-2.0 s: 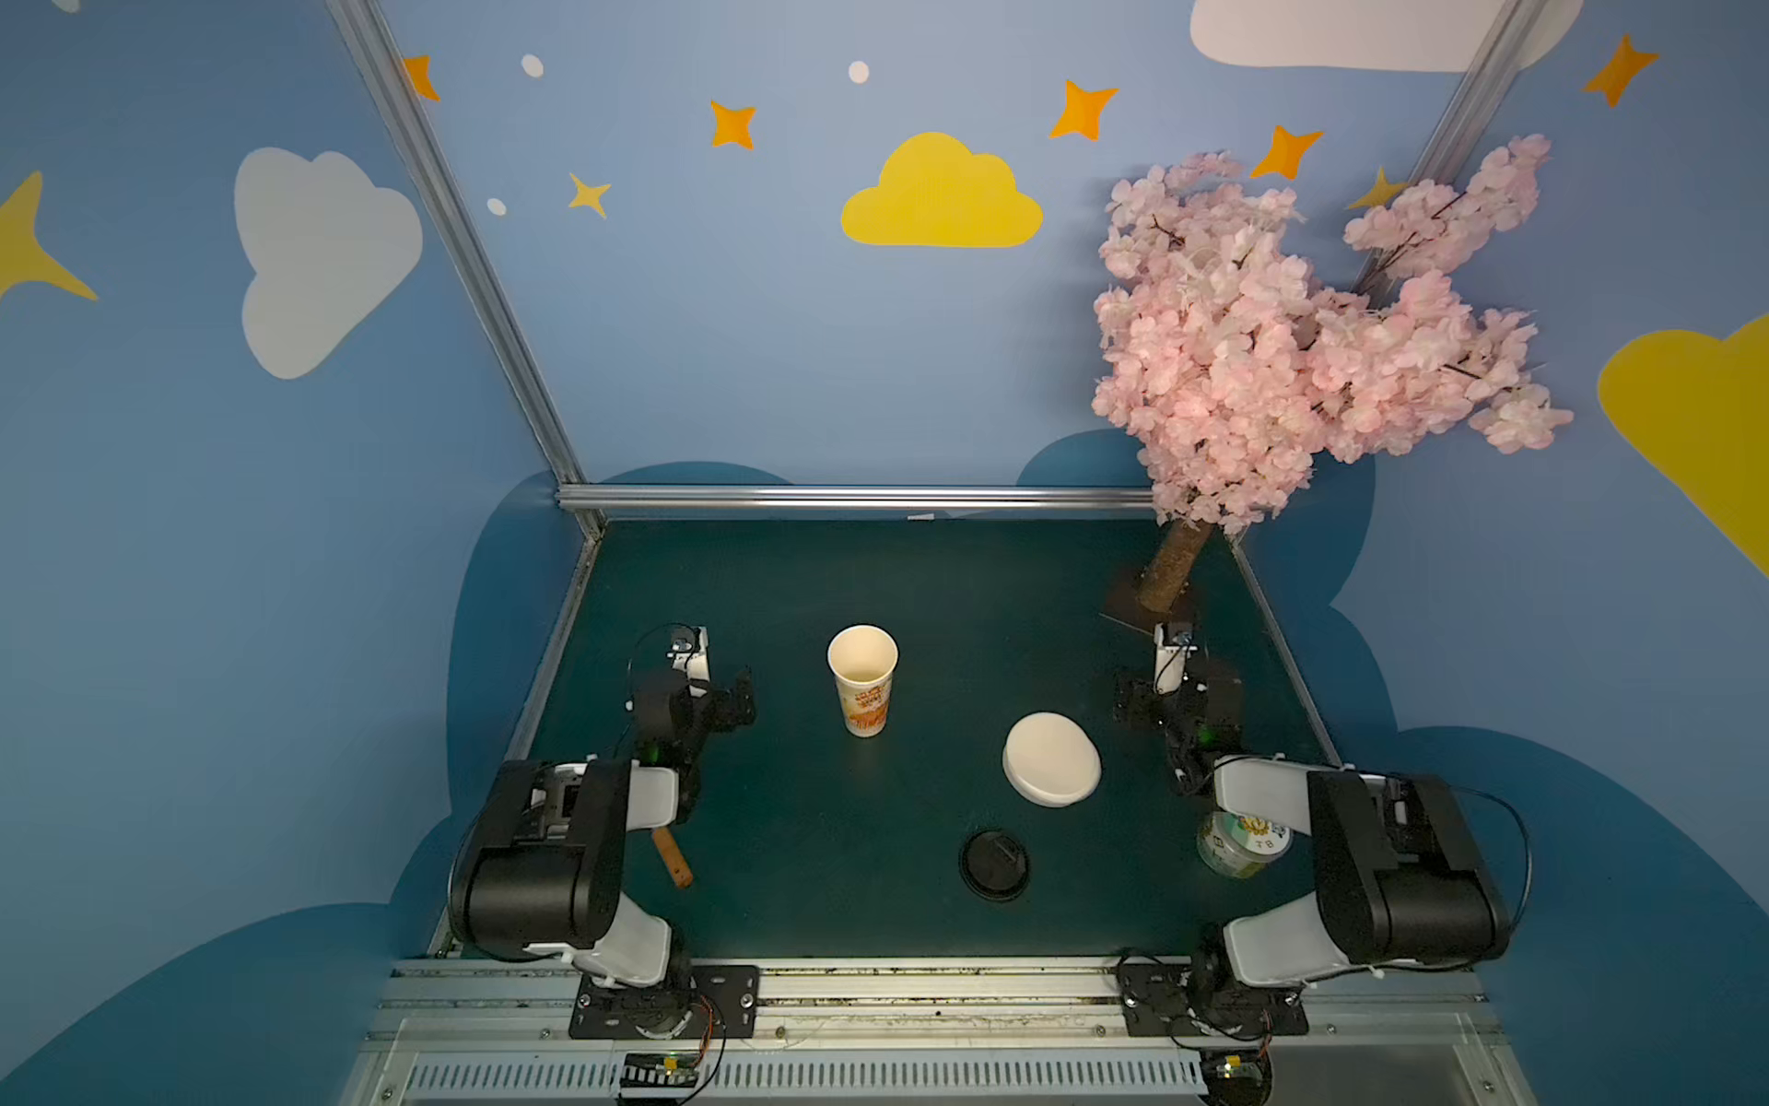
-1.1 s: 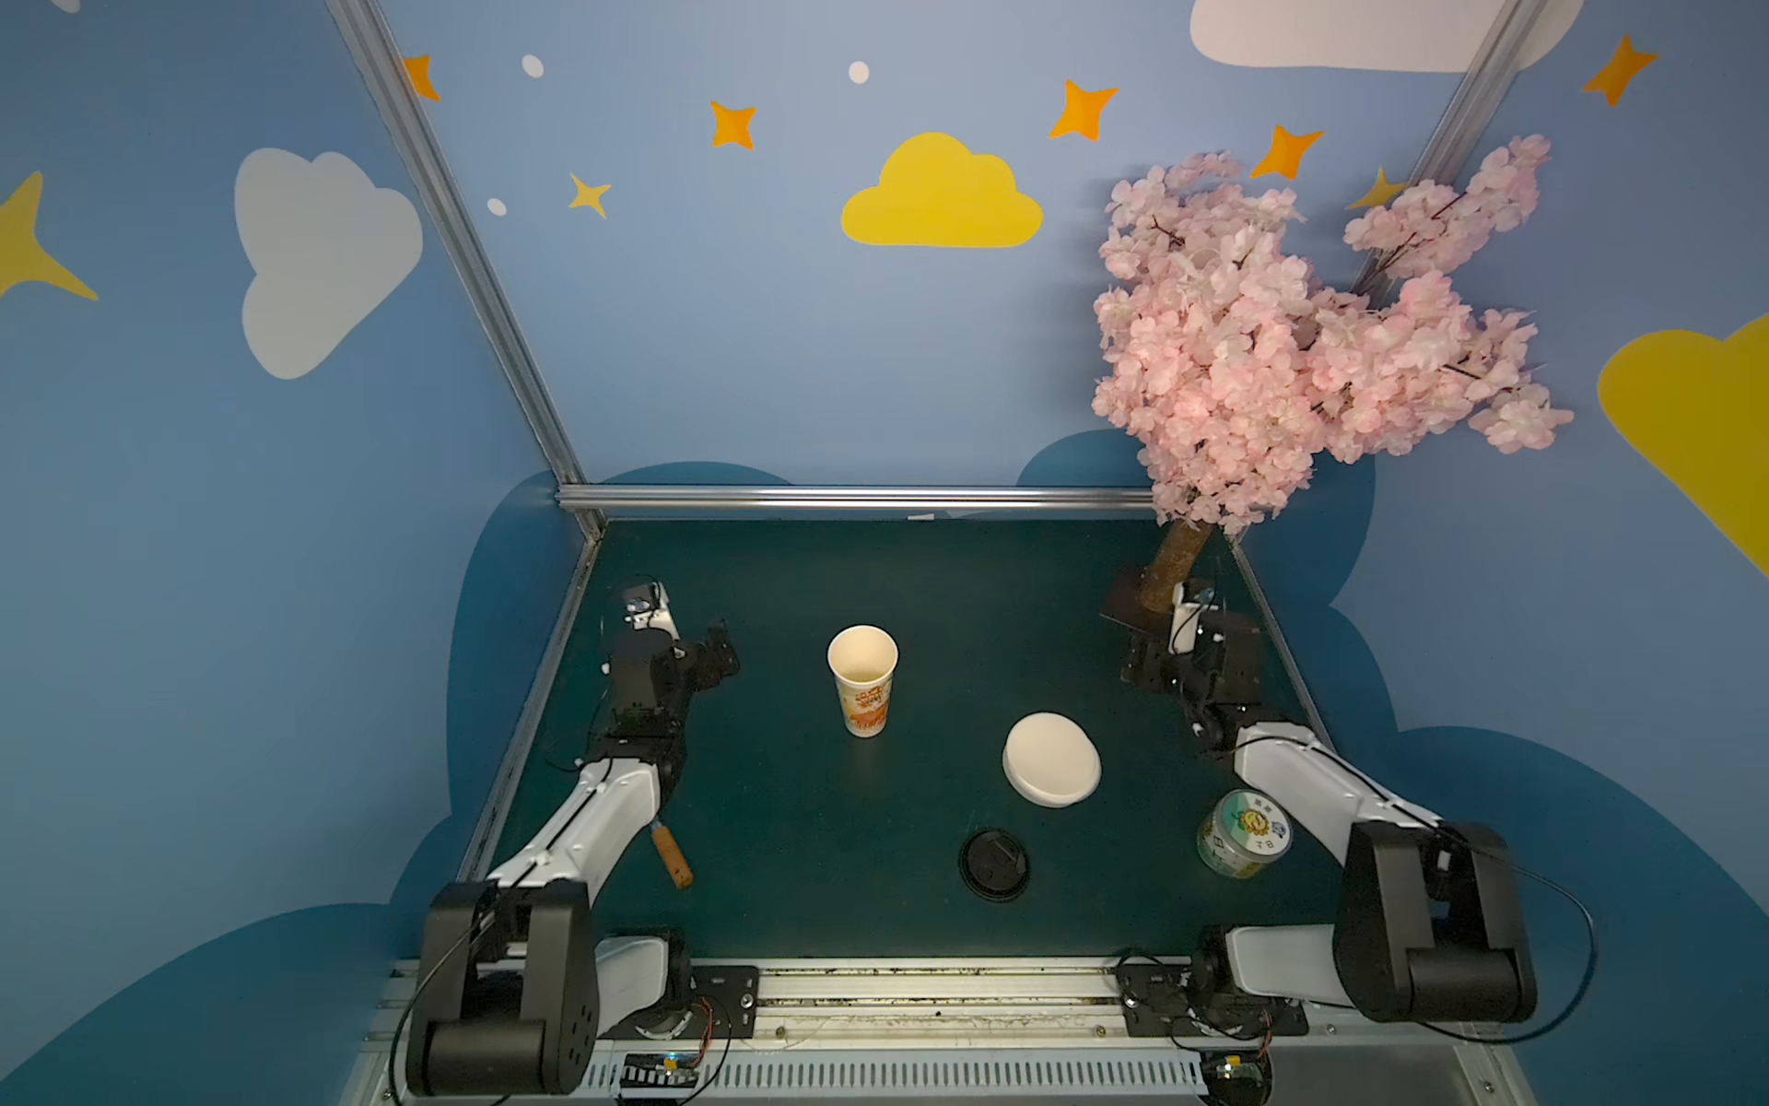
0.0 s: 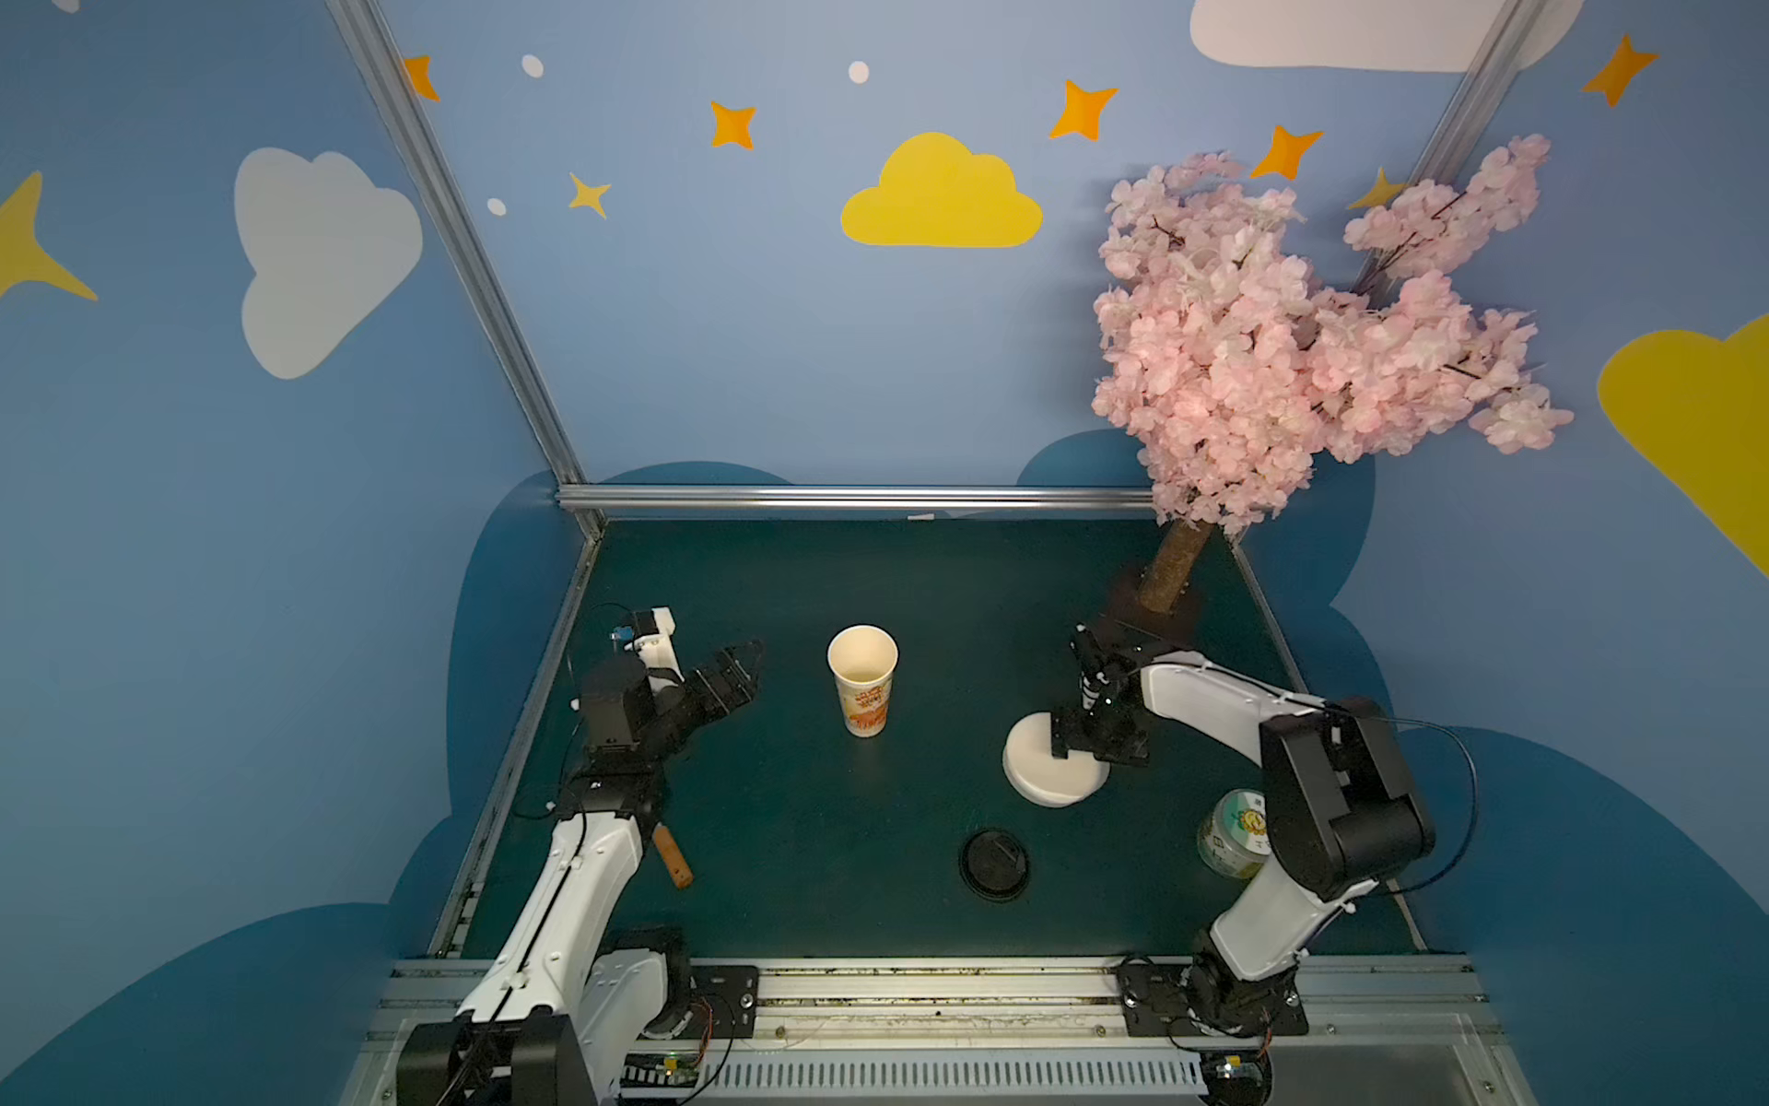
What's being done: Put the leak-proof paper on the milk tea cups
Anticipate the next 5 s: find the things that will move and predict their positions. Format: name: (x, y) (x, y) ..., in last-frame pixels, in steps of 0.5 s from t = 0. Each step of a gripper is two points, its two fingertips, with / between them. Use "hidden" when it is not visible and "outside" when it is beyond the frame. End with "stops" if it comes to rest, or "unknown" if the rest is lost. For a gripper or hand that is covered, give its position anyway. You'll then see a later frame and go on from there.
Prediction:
round translucent leak-proof paper: (1056, 755) (1061, 749) (1059, 747) (1061, 747) (1081, 702) (959, 619) (889, 591) (877, 589) (873, 600) (866, 627) (872, 635)
left gripper: (755, 644)/(763, 675) (760, 644)/(766, 669) (757, 644)/(763, 669) (757, 647)/(763, 669) (766, 647)/(771, 669) (810, 631)/(813, 643) (844, 605)/(846, 618) (859, 595)/(859, 604) (857, 601)/(857, 607) (853, 614)/(853, 621) (861, 625)/(861, 630)
right gripper: (1056, 722)/(1059, 755) (1070, 724)/(1070, 747) (1078, 727)/(1078, 741) (1081, 727)/(1081, 741) (1081, 697)/(1084, 708) (954, 622)/(954, 630) (889, 596)/(889, 602) (882, 594)/(882, 600) (896, 595)/(899, 607) (923, 601)/(926, 622) (929, 608)/(932, 633)

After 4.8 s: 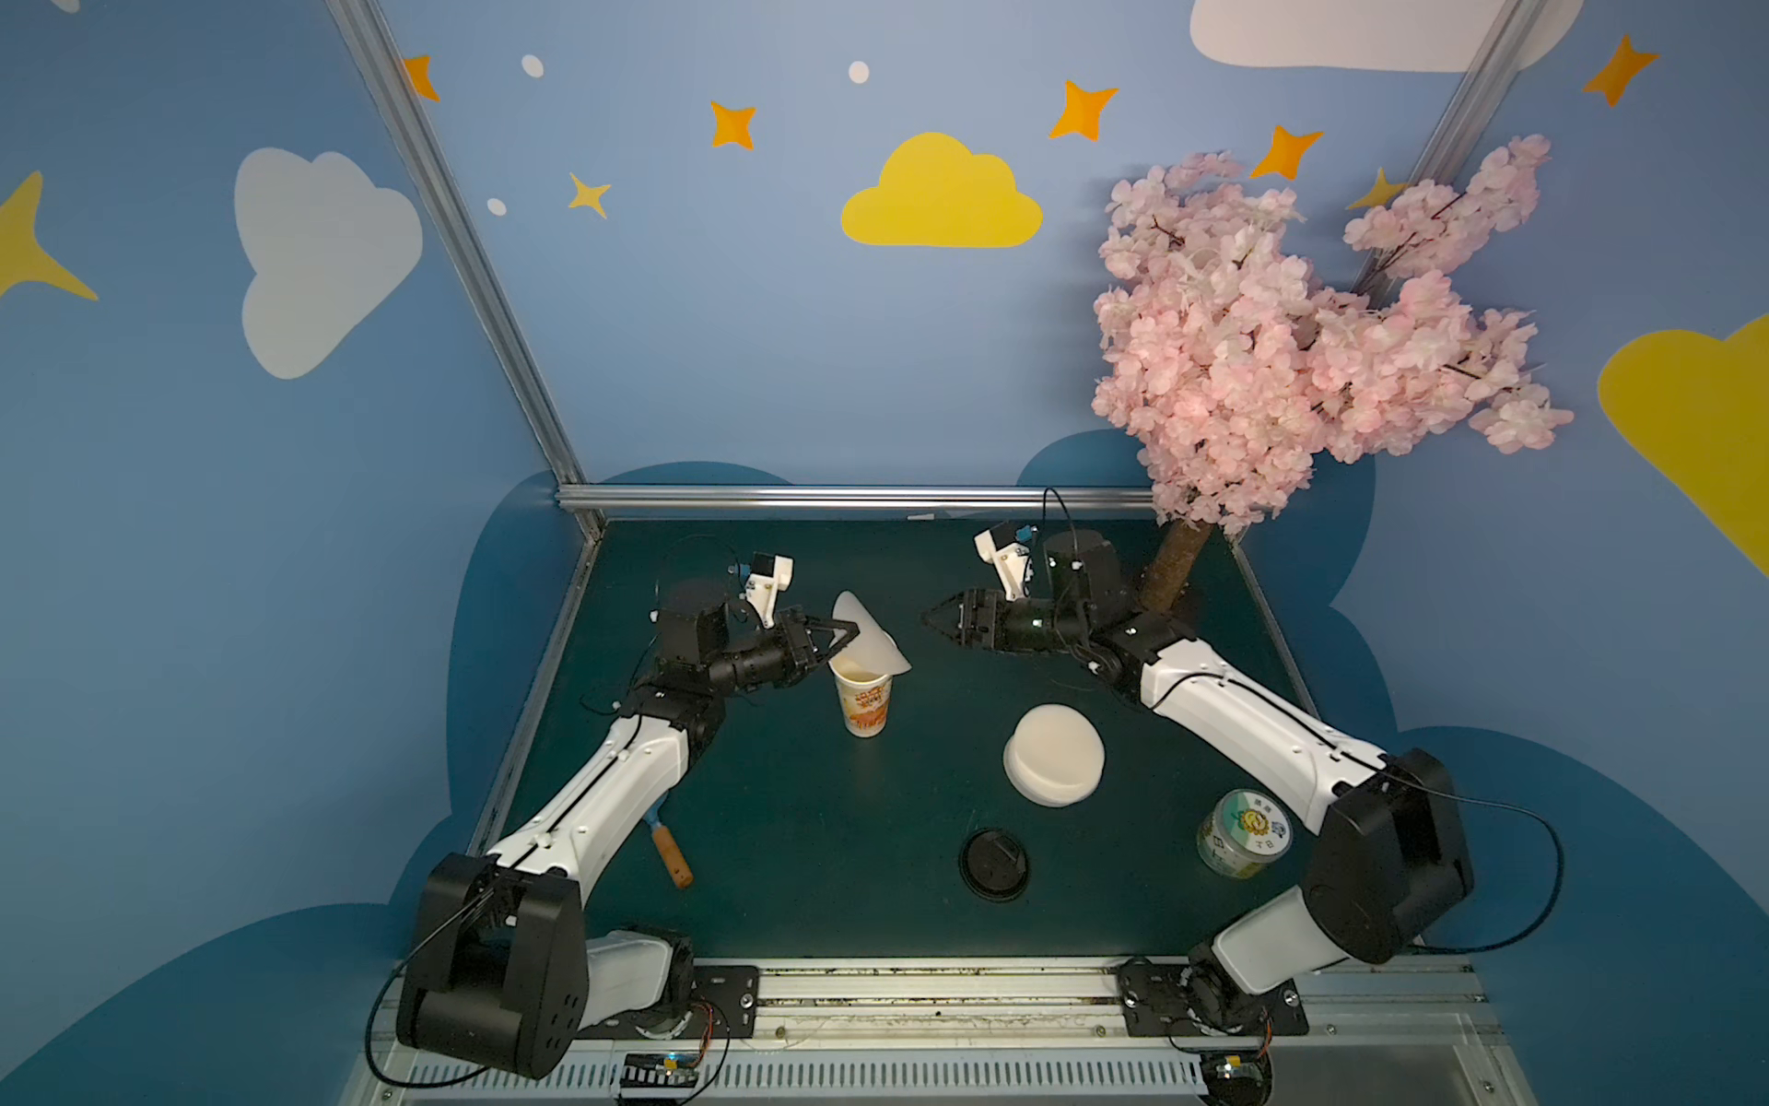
left gripper: (857, 625)/(857, 630) (868, 625)/(868, 630) (840, 653)/(840, 658) (835, 658)/(835, 664) (837, 652)/(837, 659) (836, 642)/(834, 654) (805, 629)/(812, 651) (791, 634)/(802, 657) stops
right gripper: (929, 608)/(932, 633) (929, 608)/(932, 633) (898, 625)/(904, 644) (879, 639)/(882, 647) (881, 643)/(884, 651) (882, 646)/(884, 654) (933, 675)/(940, 696) (970, 785)/(988, 821) (971, 842)/(993, 885) stops

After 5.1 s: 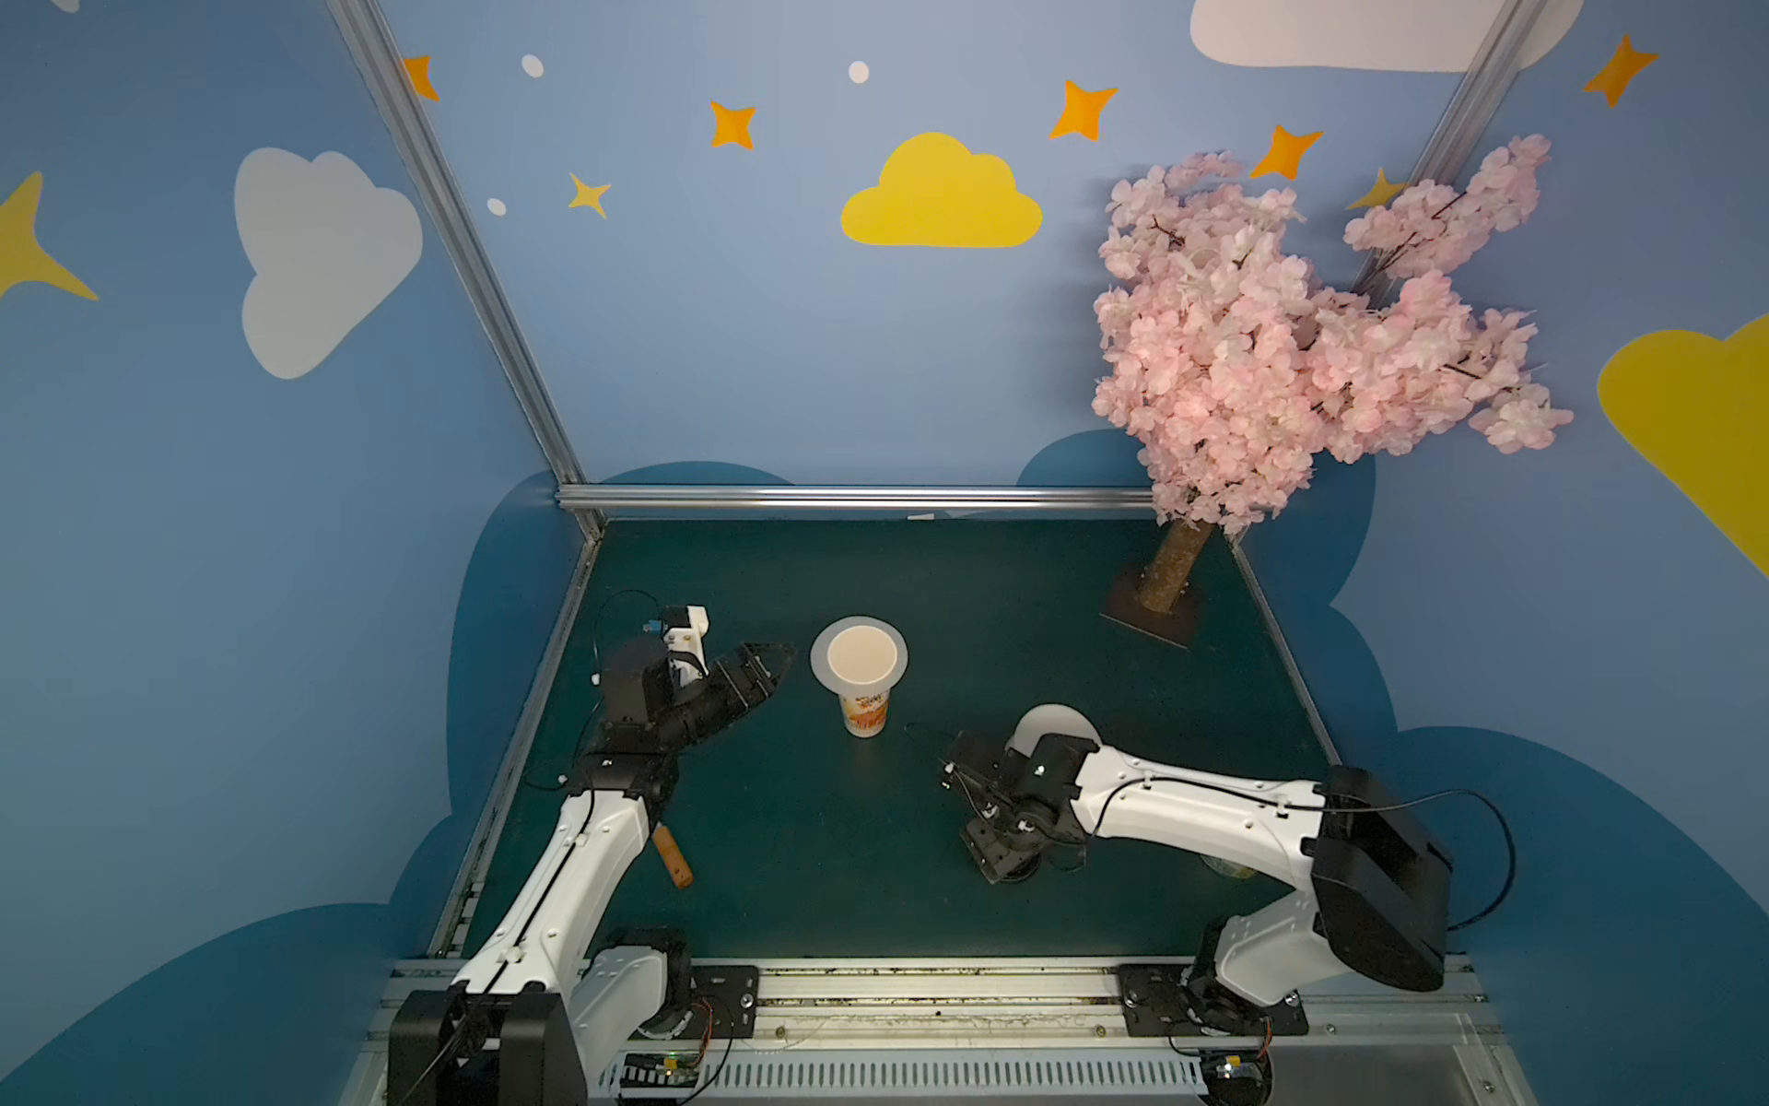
black cup lid: (1003, 849) (909, 664) (857, 653) stops
left gripper: (788, 644)/(796, 664) (791, 639)/(796, 658) (796, 636)/(802, 655) (807, 636)/(812, 655) (814, 636)/(817, 655) stops
right gripper: (973, 838)/(998, 879) (895, 672)/(923, 719) (829, 647)/(854, 686) (835, 632)/(860, 668) stops

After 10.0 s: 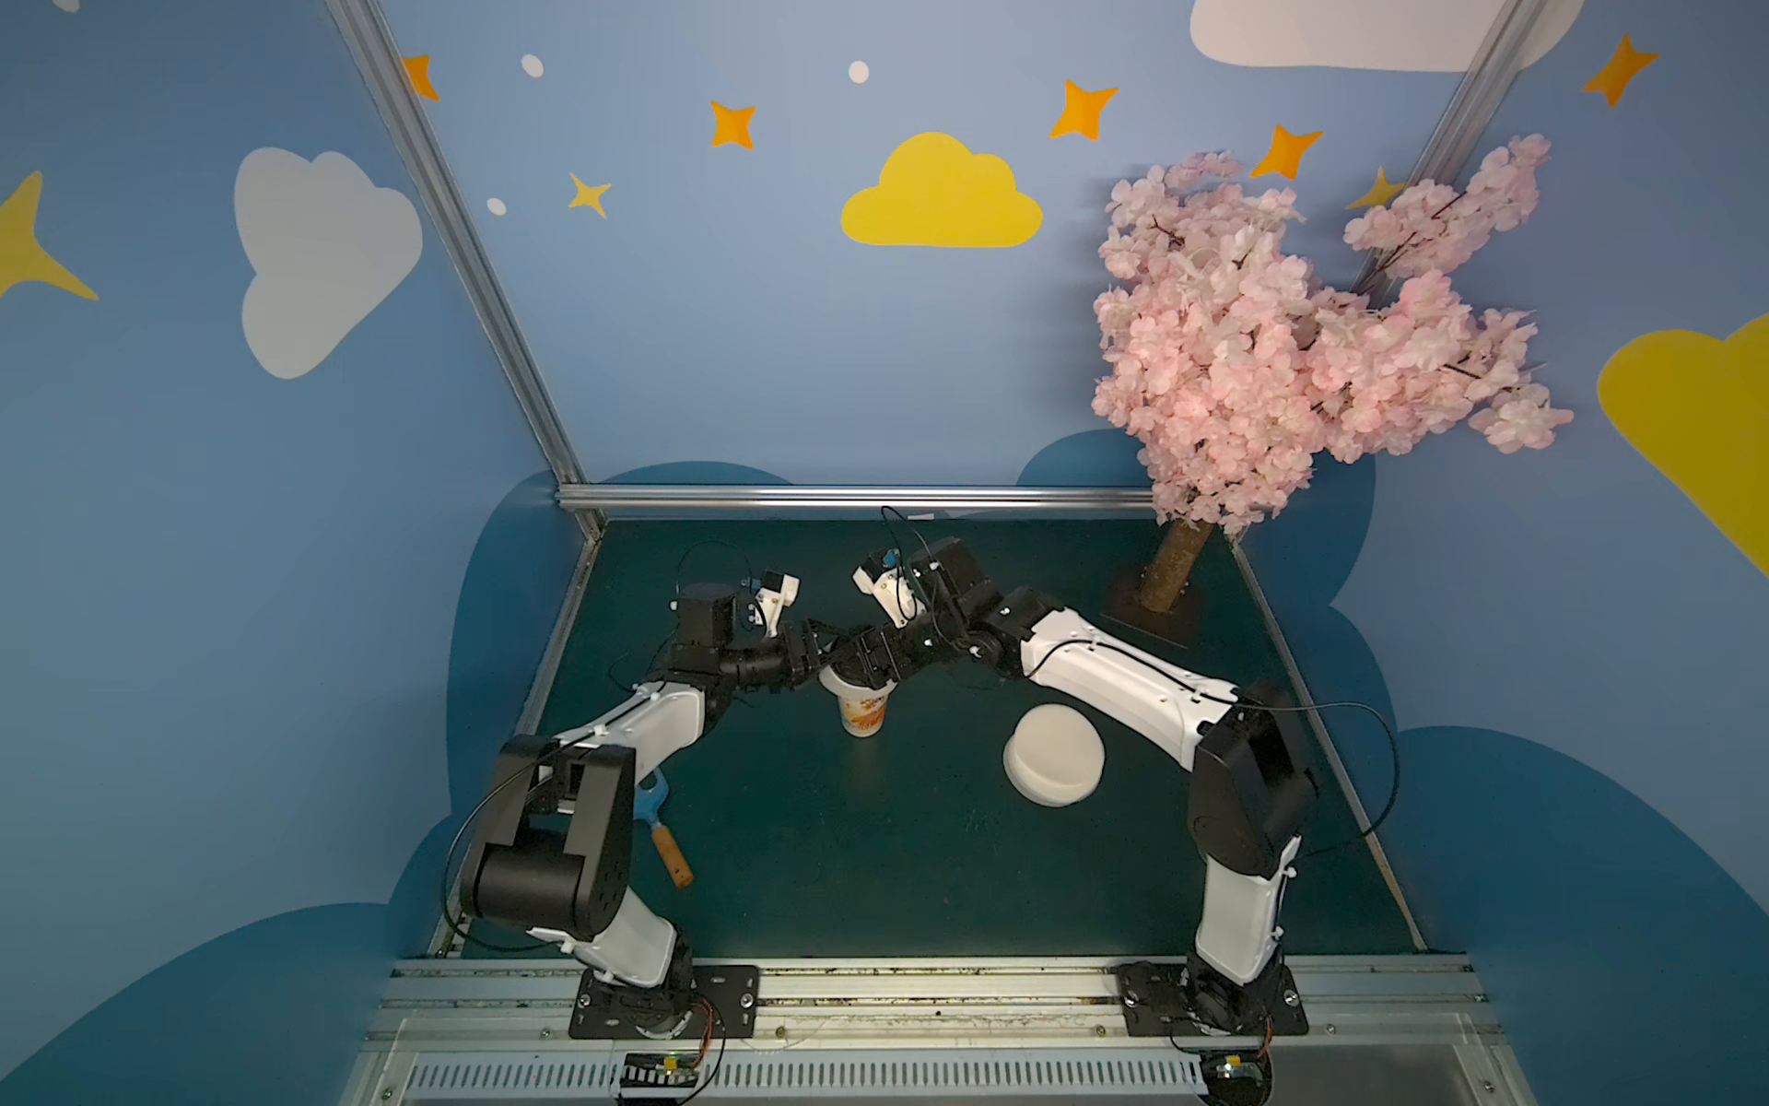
right gripper: (840, 644)/(854, 675) (861, 634)/(872, 666) (881, 628)/(888, 659) (888, 647)/(892, 680) (880, 662)/(884, 691) (873, 668)/(875, 691) (872, 676)/(873, 694) (877, 659)/(880, 674) (875, 648)/(881, 664) stops

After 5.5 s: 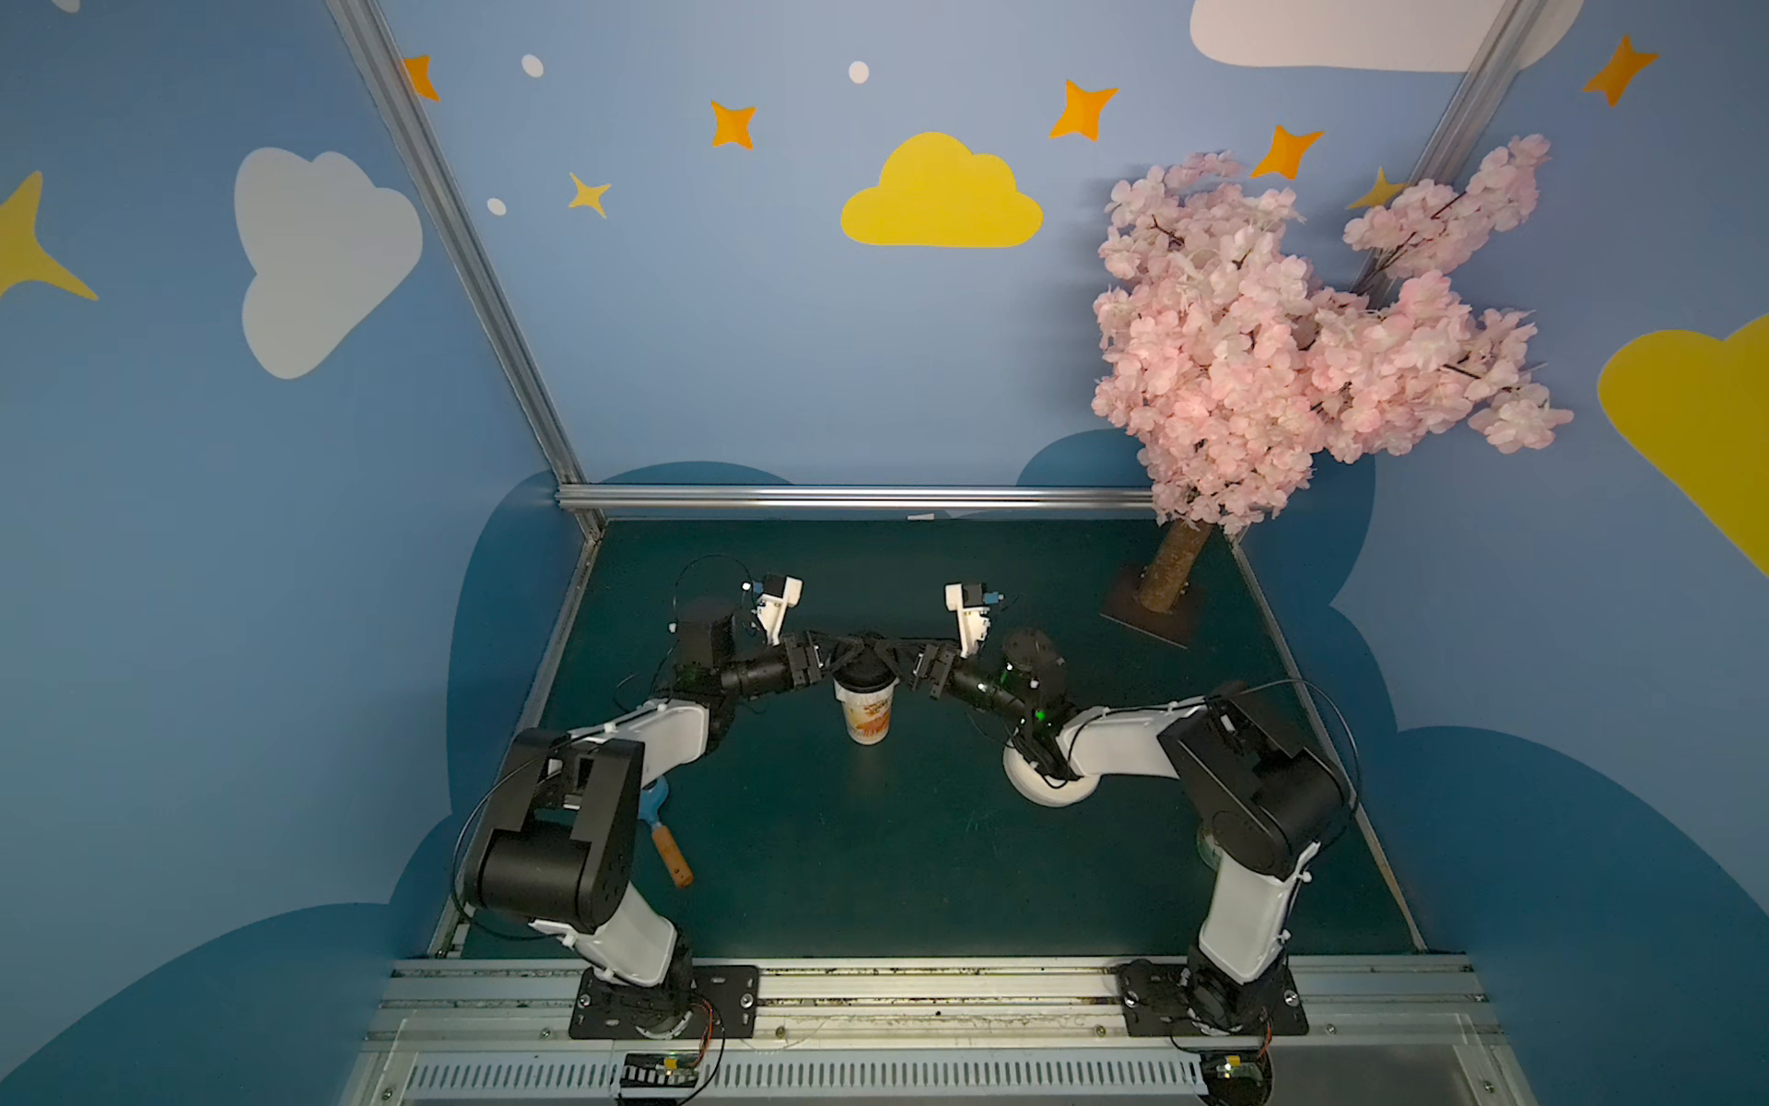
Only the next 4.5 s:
right gripper: (874, 641)/(874, 658) (872, 634)/(866, 657) (873, 627)/(863, 654) (886, 624)/(880, 647) (896, 642)/(894, 662) (892, 692)/(893, 711) (881, 677)/(883, 691) stops

